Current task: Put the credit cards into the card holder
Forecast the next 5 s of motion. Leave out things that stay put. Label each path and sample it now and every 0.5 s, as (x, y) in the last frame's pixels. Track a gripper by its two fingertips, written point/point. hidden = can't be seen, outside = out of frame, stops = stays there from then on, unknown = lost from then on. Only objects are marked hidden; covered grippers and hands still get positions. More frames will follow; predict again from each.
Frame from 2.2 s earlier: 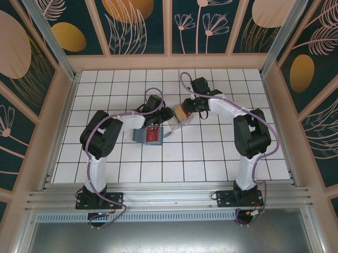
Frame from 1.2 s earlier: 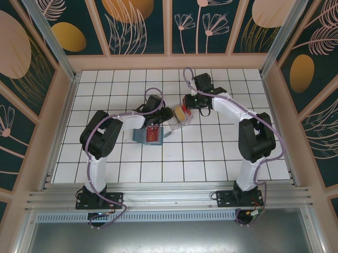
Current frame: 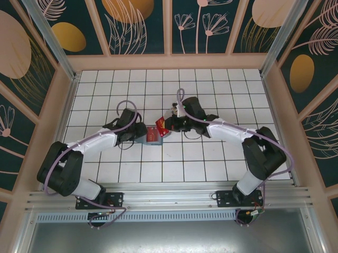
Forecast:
red credit card: (162, 127) (153, 136) (151, 131) (151, 132) (149, 132) (149, 131) stops
robot's left gripper: (137, 133)/(144, 129) (128, 145)/(134, 142) (129, 145)/(133, 143) (130, 144)/(133, 142) (132, 143)/(135, 141) (131, 142)/(135, 140) (133, 140)/(136, 139) stops
robot's right gripper: (164, 125)/(164, 125) (155, 134)/(155, 135) (152, 131)/(152, 131) (150, 131)/(150, 131) (148, 131)/(148, 131) (149, 130)/(149, 130) stops

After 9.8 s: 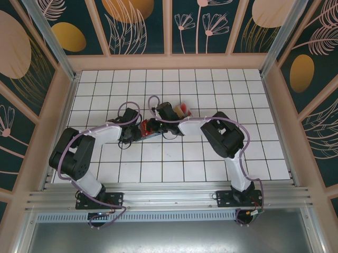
robot's right gripper: (147, 128)/(147, 128) (145, 129)/(148, 129) (149, 130)/(154, 130) (151, 128)/(154, 128) (149, 127)/(150, 127) stops

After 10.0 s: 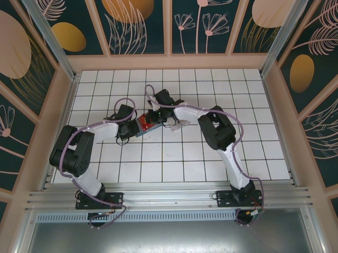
robot's left gripper: (133, 133)/(134, 133) (133, 131)/(133, 131) (133, 131)/(133, 131) (133, 131)/(133, 131) (133, 131)/(133, 131) (124, 130)/(125, 130) (125, 130)/(127, 129) (127, 130)/(129, 129) stops
robot's right gripper: (147, 122)/(147, 122) (147, 120)/(147, 120) (148, 119)/(149, 119) (148, 119)/(148, 119) (147, 119)/(147, 119) (146, 119)/(146, 119) (144, 119)/(147, 119) (144, 119)/(150, 118) (144, 120)/(151, 119) (144, 123)/(152, 119) (144, 120)/(154, 116)

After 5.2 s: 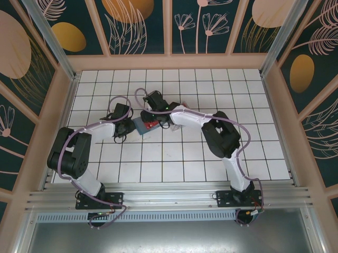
red credit card: (145, 121) (148, 121) (147, 121) (146, 122) (144, 124) (143, 124) (143, 124) (143, 124) (143, 124) (144, 128) (146, 138)
blue card holder: (149, 122) (149, 122) (149, 122) (149, 122) (149, 122) (149, 122) (149, 122) (149, 122) (149, 122) (150, 126) (151, 135)
dark red credit card: (153, 119) (153, 119) (153, 119) (153, 119) (153, 119) (153, 119) (153, 119) (153, 119) (153, 119) (154, 122) (154, 130)
robot's left gripper: (128, 128)/(129, 128) (131, 128)/(133, 127) (133, 128)/(134, 127) (133, 128)/(134, 127) (133, 128)/(134, 127) (132, 128)/(132, 127) (129, 125)/(134, 122) (139, 109)/(145, 106) (149, 105)/(156, 103) (150, 111)/(156, 110) (152, 122)/(158, 122)
robot's right gripper: (144, 116)/(151, 114) (156, 115)/(157, 114) (154, 117)/(155, 117) (151, 120)/(151, 119) (146, 123)/(147, 123) (152, 118)/(154, 118) (156, 114)/(162, 113) (164, 118)/(171, 117) (174, 119)/(180, 119) stops

